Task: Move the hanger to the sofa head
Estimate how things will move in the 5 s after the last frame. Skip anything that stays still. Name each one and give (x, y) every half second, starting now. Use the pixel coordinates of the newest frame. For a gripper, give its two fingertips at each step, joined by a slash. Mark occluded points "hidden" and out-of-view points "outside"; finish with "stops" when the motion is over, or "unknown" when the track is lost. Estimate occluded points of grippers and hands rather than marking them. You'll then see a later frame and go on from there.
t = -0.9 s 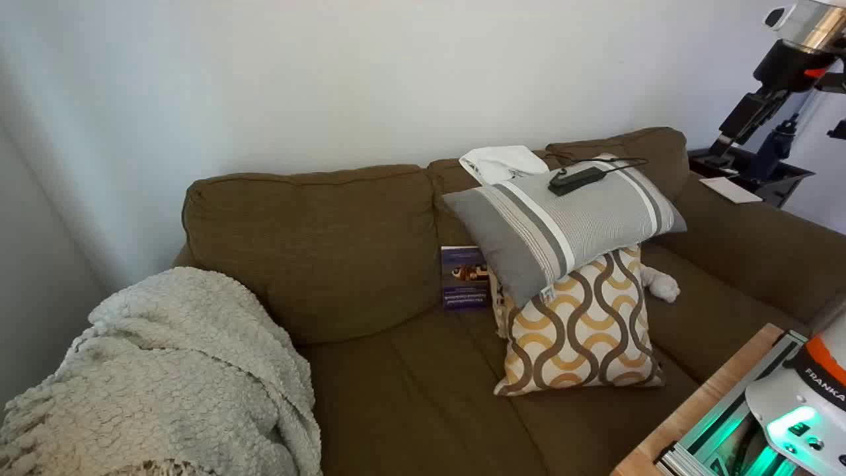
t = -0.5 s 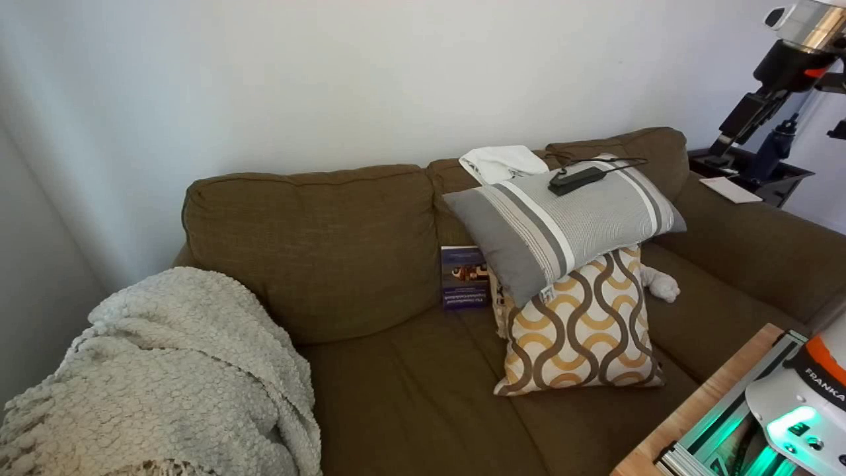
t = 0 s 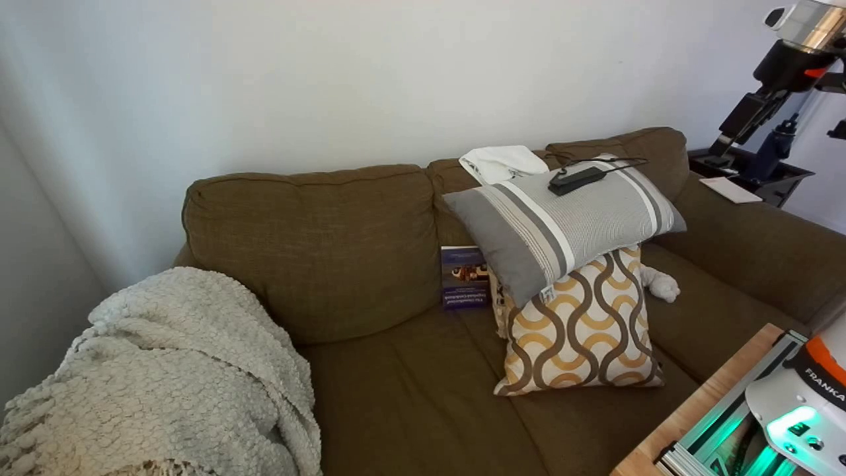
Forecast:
gripper: (734, 143)/(714, 155) (727, 144)/(702, 153) (699, 146)/(671, 147) (707, 139)/(676, 137) (705, 143)/(670, 140) (674, 157)/(636, 152) (654, 169)/(619, 163) (647, 166)/(614, 159) (632, 167)/(603, 157) (620, 175)/(598, 165) (610, 174)/(604, 172)

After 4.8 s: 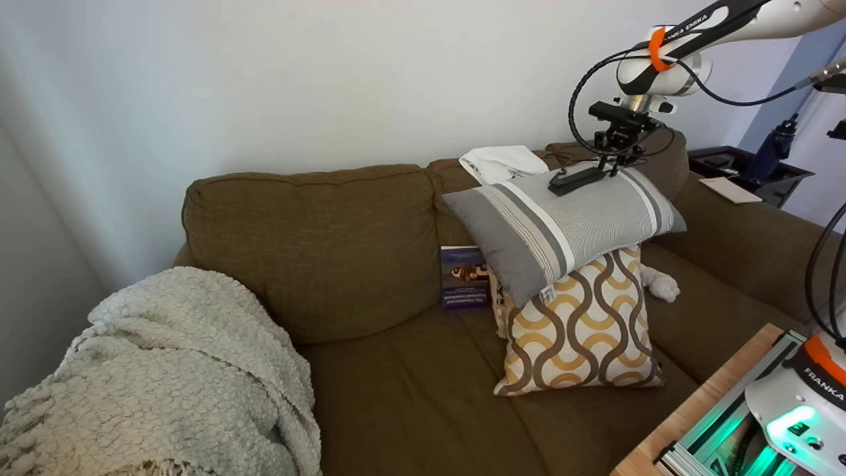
black clothes hanger: (594, 171) (592, 153) (579, 119) (566, 104) (549, 92) (540, 94) (534, 102) (516, 101) (507, 103) (498, 114) (489, 126)
gripper: (613, 176)/(601, 171) (612, 163)/(609, 162) (603, 125)/(601, 124) (587, 116)/(586, 114) (561, 109)/(560, 106) (555, 130)/(555, 128) (554, 127)/(553, 125) (524, 121)/(524, 119) (519, 123)/(519, 121) (502, 129)/(502, 127) (495, 138)/(495, 136)

